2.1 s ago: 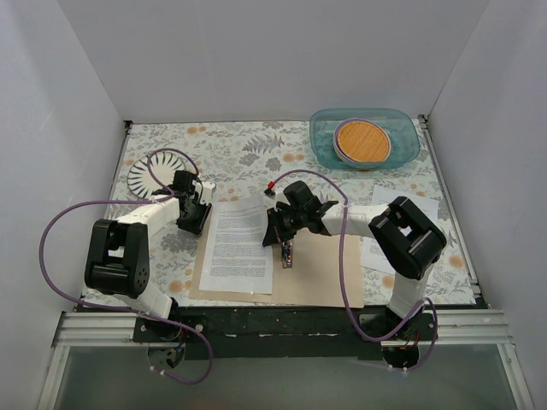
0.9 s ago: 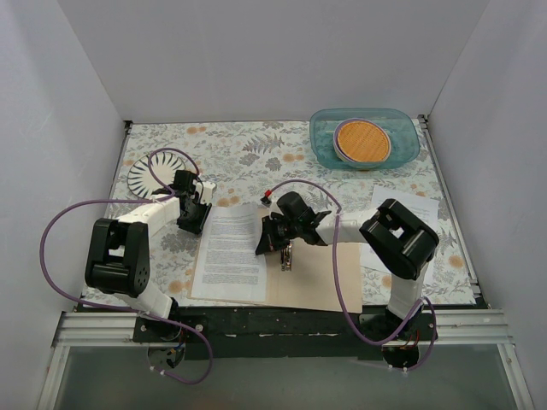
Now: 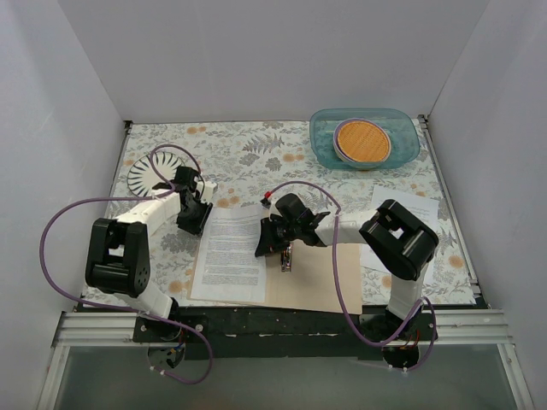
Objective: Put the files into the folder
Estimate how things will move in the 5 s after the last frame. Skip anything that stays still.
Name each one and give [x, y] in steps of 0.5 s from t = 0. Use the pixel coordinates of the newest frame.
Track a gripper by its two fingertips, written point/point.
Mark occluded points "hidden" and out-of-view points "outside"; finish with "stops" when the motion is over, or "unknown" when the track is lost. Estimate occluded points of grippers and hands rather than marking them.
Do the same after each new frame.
tan folder with metal clip: [278, 257] [286, 254] [287, 254] [284, 252] [284, 252] [279, 247] [271, 237] [268, 232] stops
printed paper sheet: [232, 254] [239, 248] [240, 247] [239, 245] [238, 245] [234, 244] [228, 244] stops
robot's left gripper: [196, 233]/[201, 235] [207, 210]/[212, 212] [243, 231]/[247, 232] [236, 232]/[239, 233] [235, 232]/[238, 233] [228, 234]/[231, 235] [223, 211]/[233, 214] [237, 188]/[248, 190] [256, 200]/[256, 201] [271, 190]/[271, 190] [273, 195]/[273, 196]
robot's right gripper: [256, 254]/[258, 253] [249, 252]/[269, 245] [255, 252]/[275, 244] [270, 244]/[291, 235] [285, 250]/[297, 247] [282, 245]/[290, 243] [276, 229]/[276, 229] [269, 223]/[269, 223] [269, 209]/[293, 204] [300, 211]/[300, 211] [290, 221]/[290, 221]

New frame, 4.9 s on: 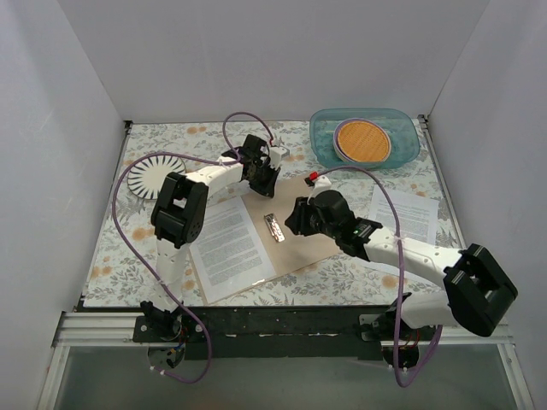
robot's right gripper: [286, 221]/[294, 219] [288, 229]/[288, 229] [278, 233]/[278, 233] [277, 235]/[277, 235] [277, 237]/[277, 237] [279, 238]/[279, 238] [279, 233]/[279, 233] [281, 233]/[281, 233] [277, 230]/[277, 230] stops

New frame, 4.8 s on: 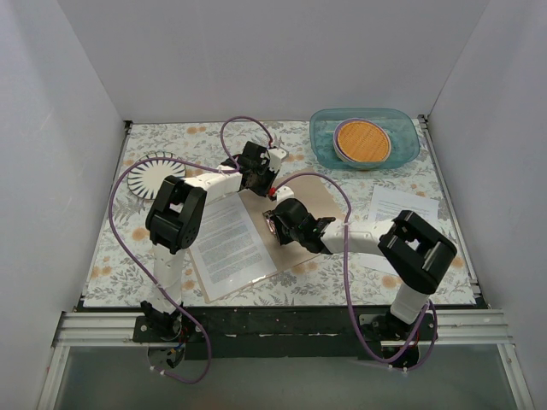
printed paper sheet: [229, 244] [229, 244] [227, 243] [224, 241] [238, 249] [242, 251] stops
robot's right gripper: [277, 231]/[277, 231] [277, 232]/[277, 232] [277, 234]/[277, 234] [274, 235]/[274, 235] [292, 230]/[292, 230] [316, 240]/[316, 240] [284, 231]/[287, 229] stops

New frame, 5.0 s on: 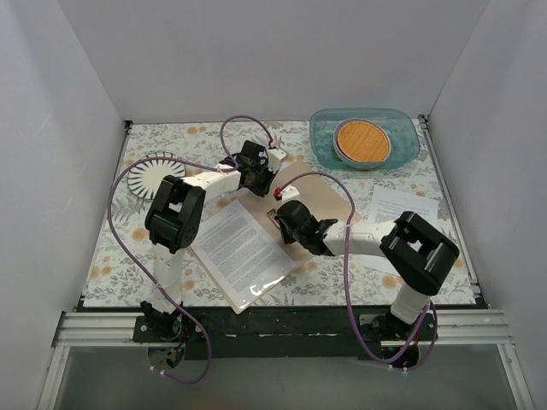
robot's left gripper: [267, 193]/[268, 194] [267, 193]/[267, 194] [266, 194]/[267, 194] [266, 194]/[267, 194] [267, 194]/[268, 194] [268, 194]/[268, 195] [269, 194]/[269, 195] [273, 175]/[274, 176] [255, 201]/[255, 201] [238, 179]/[239, 179] [235, 176]/[236, 176]
robot's right gripper: [285, 230]/[285, 230] [287, 232]/[287, 232] [288, 238]/[288, 238] [293, 242]/[293, 242] [288, 226]/[288, 226] [277, 217]/[277, 217] [267, 207]/[267, 207] [282, 199]/[283, 198] [295, 214]/[315, 205] [264, 217]/[283, 199] [272, 229]/[288, 213]

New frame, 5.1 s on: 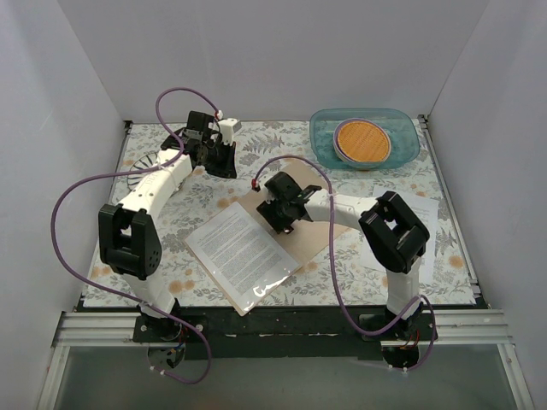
printed paper sheet: [243, 255] [237, 249] [230, 226] stops
printed paper sheet: [400, 232] [400, 232] [400, 232] [400, 232] [400, 232] [400, 232] [400, 232] [400, 232] [392, 219] [391, 217] [389, 215]
robot's left gripper: [235, 176]/[236, 176] [236, 174]/[237, 174] [236, 176]/[237, 176] [236, 172]/[236, 173] [301, 174]/[301, 174] [347, 218]/[348, 219] [358, 219]/[358, 220] [357, 228]/[358, 229] [356, 229]/[360, 232] [356, 228]/[360, 231] [352, 224]/[356, 227]
robot's right gripper: [274, 227]/[286, 216] [279, 221]/[283, 219] [278, 221]/[284, 221] [270, 222]/[297, 223] [363, 215]/[389, 232] [420, 247]/[437, 273] [421, 250]/[438, 275] [418, 252]/[433, 273] [419, 246]/[425, 256] [406, 250]/[406, 250] [410, 233]/[420, 249]

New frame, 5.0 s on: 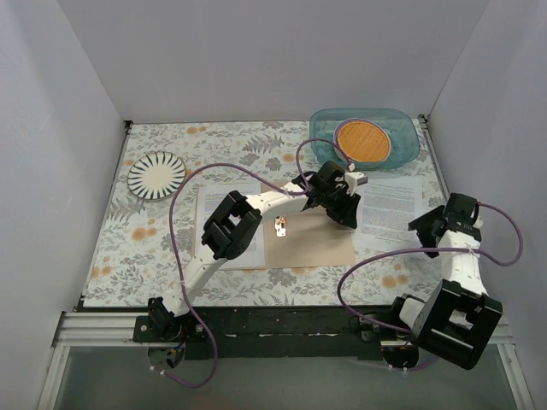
printed paper sheet: [389, 215] [389, 215] [389, 215] [389, 210] [387, 207] [384, 205] [380, 202] [377, 204] [377, 205] [384, 208] [333, 177]
robot's left gripper: [352, 223]/[356, 226] [354, 212]/[359, 215] [357, 213]/[362, 217] [359, 213]/[363, 217] [359, 214]/[363, 217] [354, 216]/[358, 219] [348, 219]/[351, 222] [348, 219]/[351, 222] [347, 219]/[350, 222] [326, 170]/[332, 174] [241, 195]/[245, 197]
robot's right gripper: [412, 229]/[423, 247] [416, 230]/[432, 253] [410, 226]/[425, 248] [398, 215]/[411, 236] [392, 219]/[403, 236] [384, 211]/[393, 225] [367, 203]/[377, 218] [375, 192]/[386, 205] [386, 211]/[386, 211] [395, 211]/[395, 211] [334, 166]/[334, 166]

